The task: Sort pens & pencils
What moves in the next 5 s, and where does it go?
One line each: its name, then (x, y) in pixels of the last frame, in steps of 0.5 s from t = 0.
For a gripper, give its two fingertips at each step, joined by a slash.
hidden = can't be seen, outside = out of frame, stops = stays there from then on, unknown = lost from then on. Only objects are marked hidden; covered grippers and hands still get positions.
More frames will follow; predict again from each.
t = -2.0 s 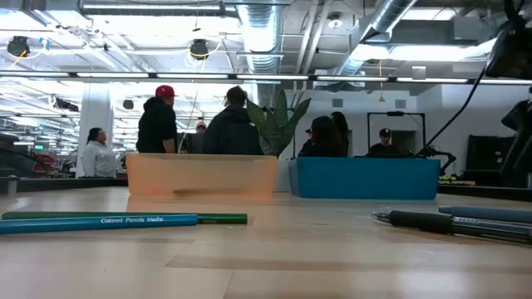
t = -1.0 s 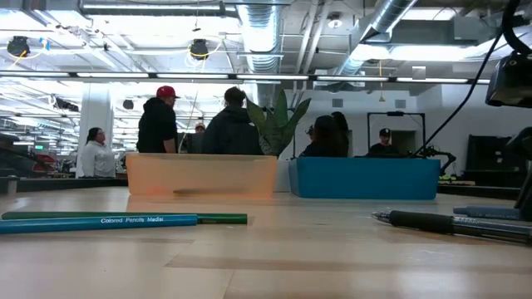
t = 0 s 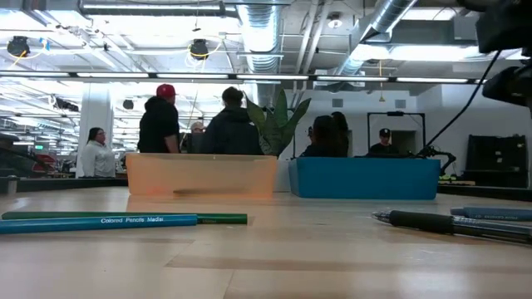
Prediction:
blue-gray pen: (521, 215) (509, 216) (496, 218) (484, 219) (486, 227) (486, 227) (486, 227) (480, 225) (479, 223) (469, 201) (453, 215)
robot's right gripper: outside outside outside (508, 170)/(507, 170) (456, 110)/(450, 119) (479, 145)/(477, 162) outside outside outside (513, 199)/(512, 199) (468, 135)/(465, 138)

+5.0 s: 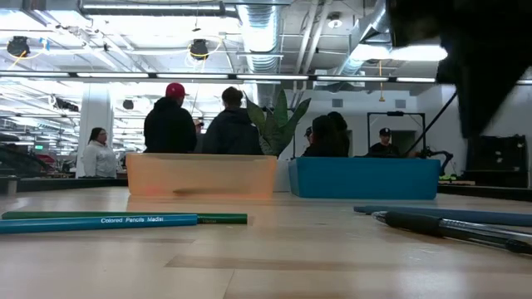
blue-gray pen: (453, 215) (453, 215) (451, 215) (442, 217) (442, 217) (442, 217) (442, 215) (442, 209) hidden hidden hidden
robot's left gripper: outside outside outside outside outside (382, 132)/(385, 124) (400, 216)/(401, 223) (395, 223)/(395, 224) (370, 73)/(371, 72) outside outside
robot's right gripper: (468, 135)/(465, 138) (482, 223)/(466, 216) (481, 226)/(479, 224) (438, 146)/(437, 147) outside outside outside outside outside outside outside

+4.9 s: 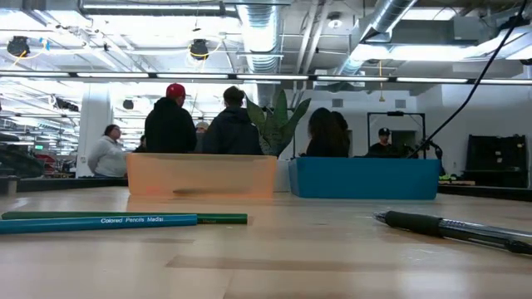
blue-gray pen: hidden (205, 56) (201, 119) (198, 176) (199, 190) stops
black ballpoint pen: (460, 230) (460, 230) (460, 230) (460, 230) (460, 230) (460, 230) (460, 230) (463, 228) (475, 216) hidden hidden
robot's left gripper: outside outside (208, 119)/(209, 118) (193, 183)/(193, 184) (200, 160)/(202, 159) (236, 47)/(240, 31) outside outside outside outside outside
robot's right gripper: outside outside outside outside outside (463, 95)/(468, 103) (461, 170)/(466, 181) (486, 243)/(485, 241) (509, 245)/(507, 244) (421, 84)/(421, 88) outside

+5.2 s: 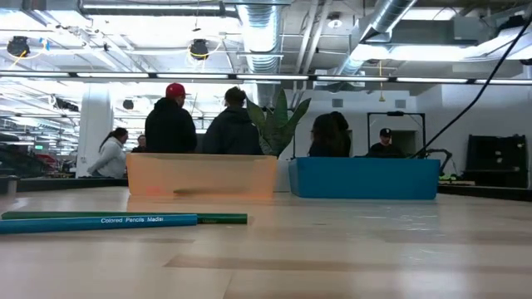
black ballpoint pen: hidden hidden hidden hidden hidden hidden (211, 74) (200, 161) (198, 188) stops
robot's left gripper: outside outside outside outside outside outside (233, 57)/(234, 57) (210, 146)/(210, 146) (201, 159)/(203, 160) (225, 87)/(230, 80) (176, 43)/(173, 27)

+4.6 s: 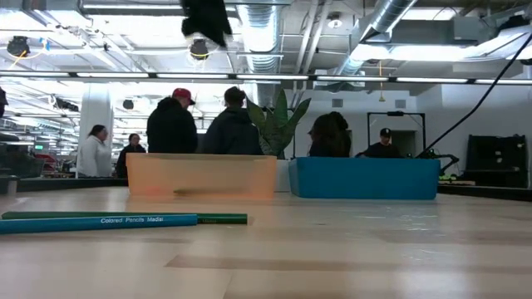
green colored pencil: (121, 218) (121, 218) (121, 218) (122, 217) (128, 215) (170, 168) hidden hidden hidden hidden hidden
robot's left gripper: (227, 59)/(231, 50) (159, 64)/(154, 48) (94, 143)/(70, 131) (90, 193)/(58, 192) (66, 222)/(51, 224) (104, 182)/(104, 182) outside outside outside outside outside

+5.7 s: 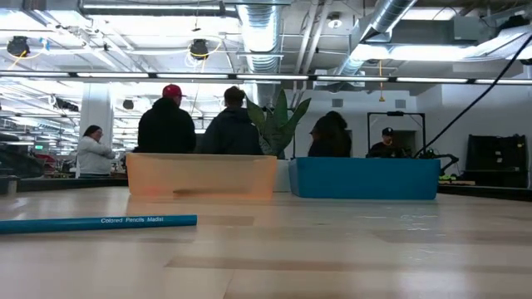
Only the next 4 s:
blue colored pencil: (81, 223) (81, 223) (81, 223) (81, 223) (81, 223) (81, 223) (103, 193) (155, 117) (208, 42)
robot's left gripper: outside outside outside outside outside (36, 140)/(13, 133) (34, 206)/(15, 210) outside (146, 72)/(146, 72)
robot's right gripper: outside (357, 133)/(357, 133) (374, 187)/(373, 187) (376, 188)/(375, 186) (351, 80)/(353, 84) (388, 12)/(390, 23) (389, 12)/(390, 24) (388, 7)/(388, 19) outside

